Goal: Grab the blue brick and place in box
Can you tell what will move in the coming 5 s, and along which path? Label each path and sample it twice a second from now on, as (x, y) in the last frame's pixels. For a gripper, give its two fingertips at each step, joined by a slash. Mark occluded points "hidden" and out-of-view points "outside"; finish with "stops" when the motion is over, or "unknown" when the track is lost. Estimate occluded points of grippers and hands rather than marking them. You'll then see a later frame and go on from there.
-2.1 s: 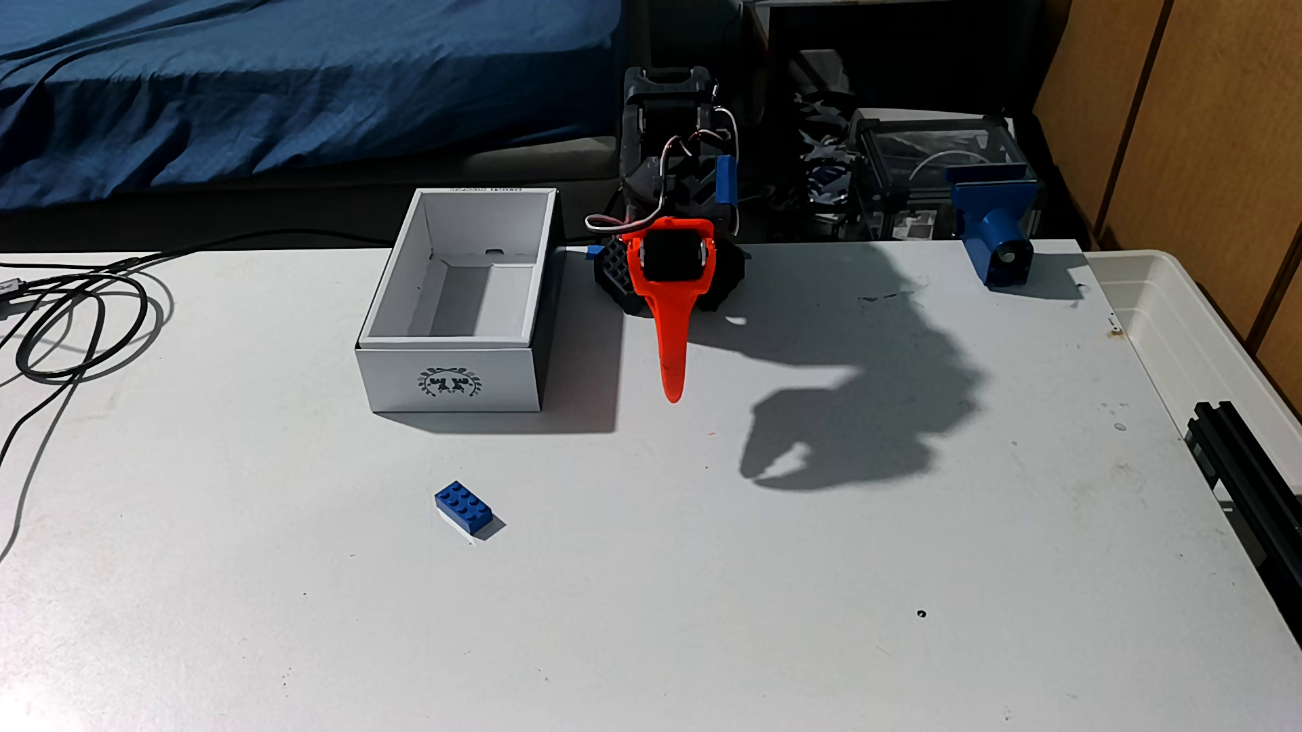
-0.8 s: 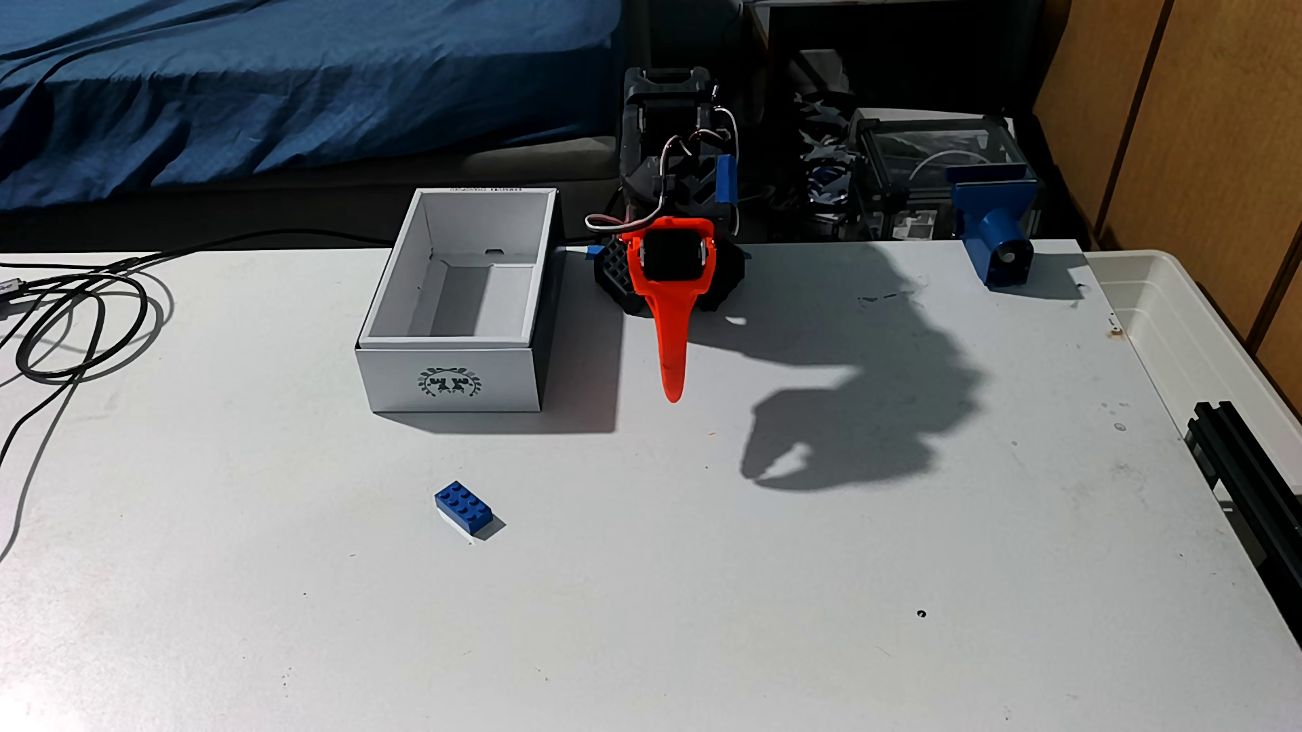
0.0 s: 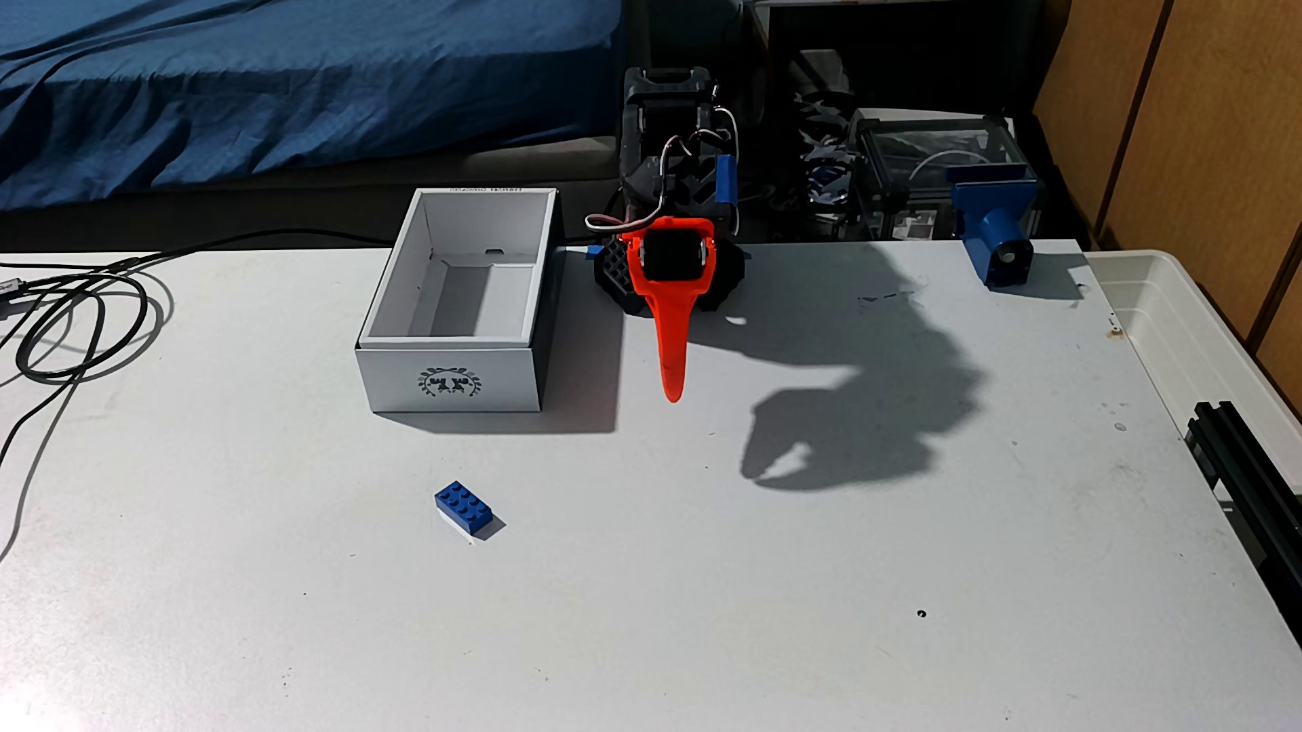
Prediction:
gripper: (674, 404)/(674, 404) (674, 404)/(674, 404) (674, 404)/(674, 404) (674, 404)/(674, 404) (674, 404)/(674, 404) (674, 404)/(674, 404) (664, 403)/(664, 403) (559, 324)/(559, 324) (493, 219)/(493, 219) (427, 225)/(427, 225) (452, 332)/(452, 332)

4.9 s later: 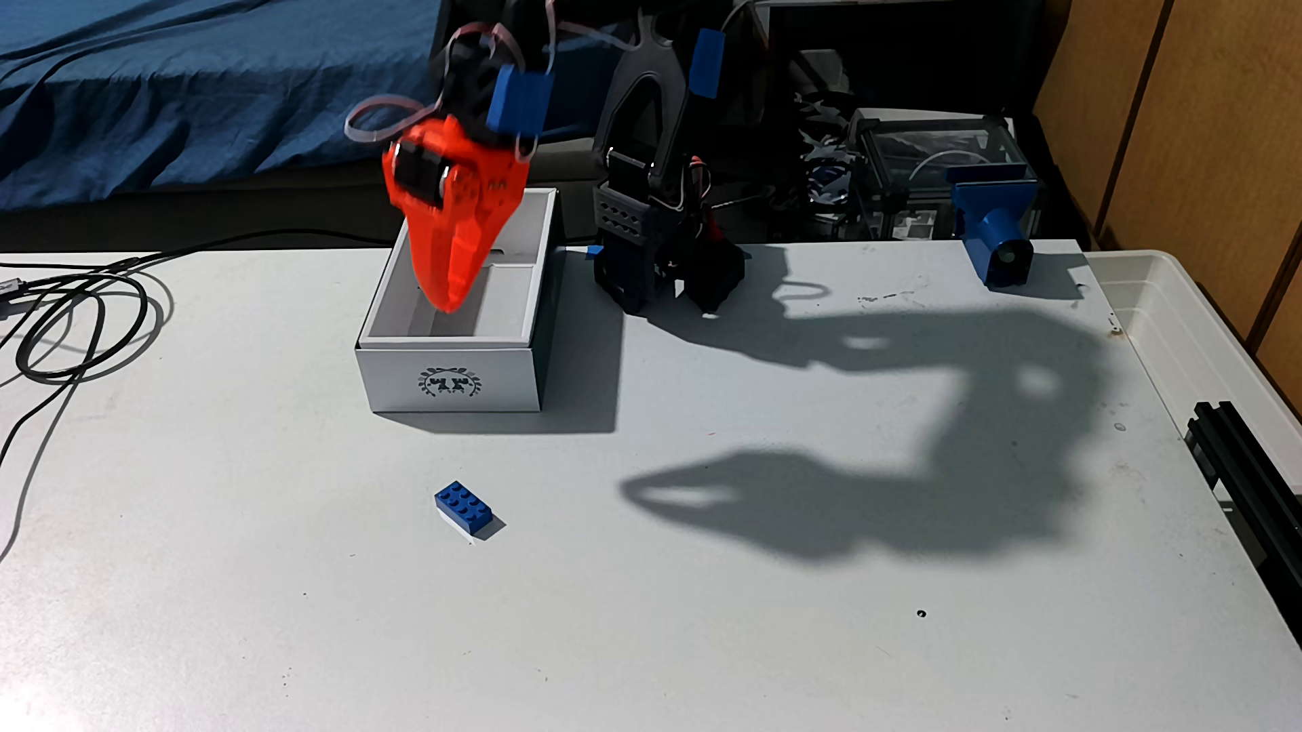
gripper: (446, 316)/(446, 316) (465, 362)/(465, 362) (491, 397)/(491, 398) (498, 434)/(498, 434) (481, 437)/(481, 437) (459, 431)/(459, 431) (448, 425)/(448, 425) (474, 442)/(473, 442) (486, 479)/(485, 479) (479, 489)/(479, 489) (449, 479)/(439, 482)

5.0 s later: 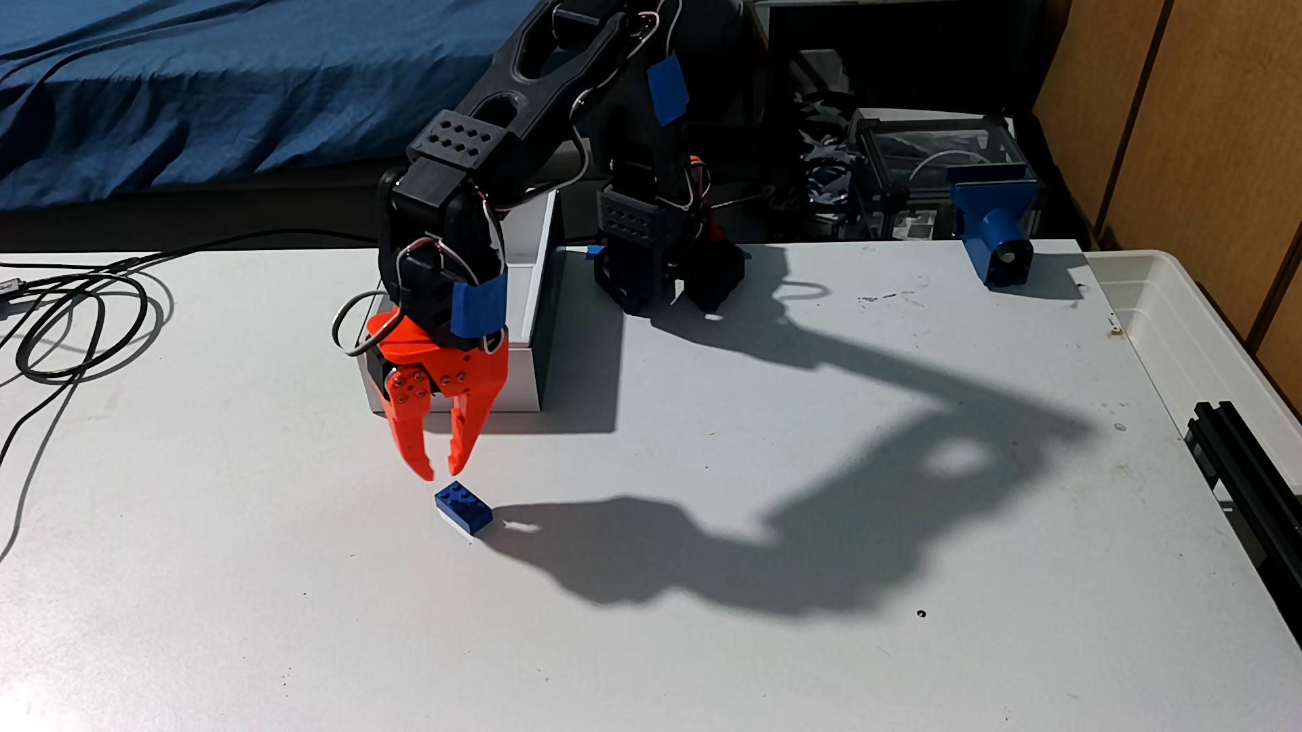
blue brick: (464, 508) (464, 508) (464, 508) (464, 508) (464, 508) (464, 508) (464, 508) (464, 508) (469, 505) (446, 456) (403, 378)
gripper: (449, 479)/(439, 482) (441, 479)/(416, 486) (453, 471)/(400, 487) (493, 481)/(441, 502) (509, 494)/(459, 518) (506, 495)/(457, 519) (505, 495)/(457, 522) (500, 495)/(457, 519) (485, 507)/(474, 513) (473, 475)/(462, 482) (420, 381)/(408, 387)

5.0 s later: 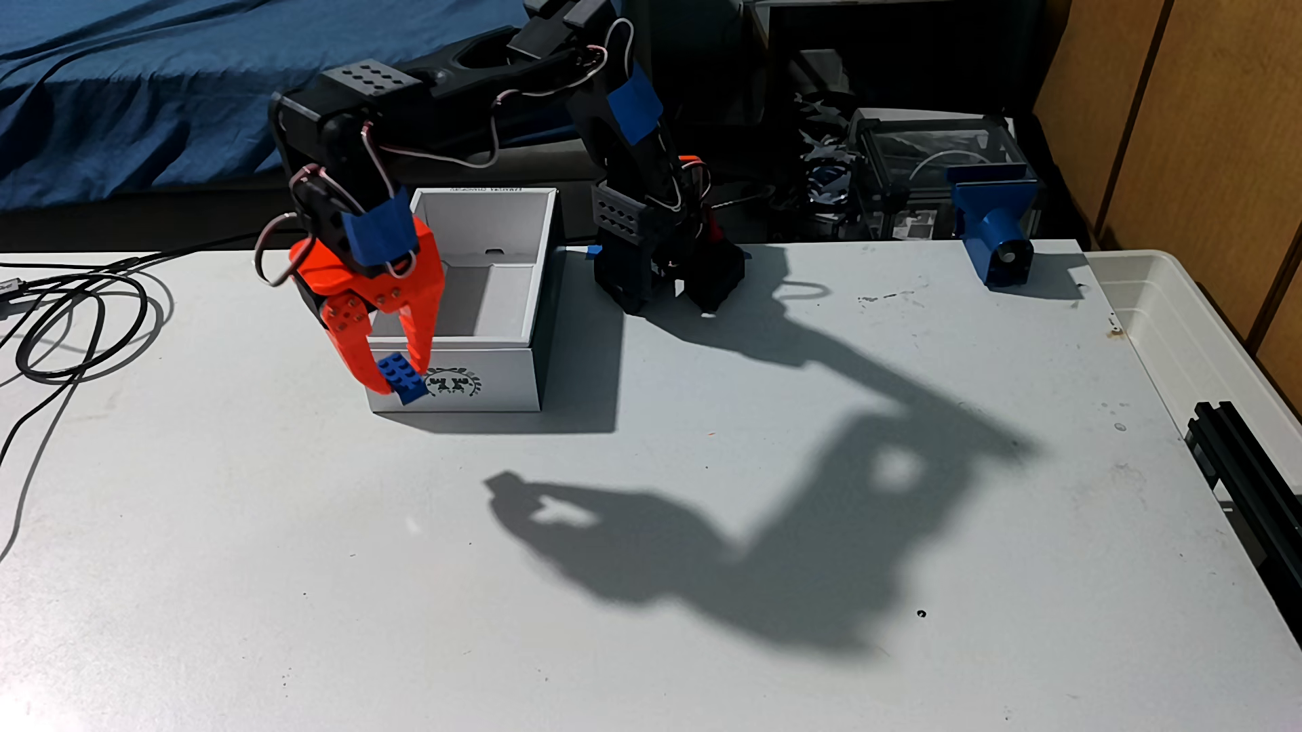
blue brick: (403, 378) (372, 342) (431, 279) (439, 276) (452, 344) stops
gripper: (420, 381)/(408, 387) (391, 346)/(379, 351) (446, 282)/(435, 287) (449, 274)/(438, 278) (450, 280)/(430, 289) (453, 249)/(431, 258) (535, 330)/(518, 341) (623, 366)/(613, 370) (682, 364)/(679, 364) (664, 384)/(663, 387) (659, 393)/(658, 397)

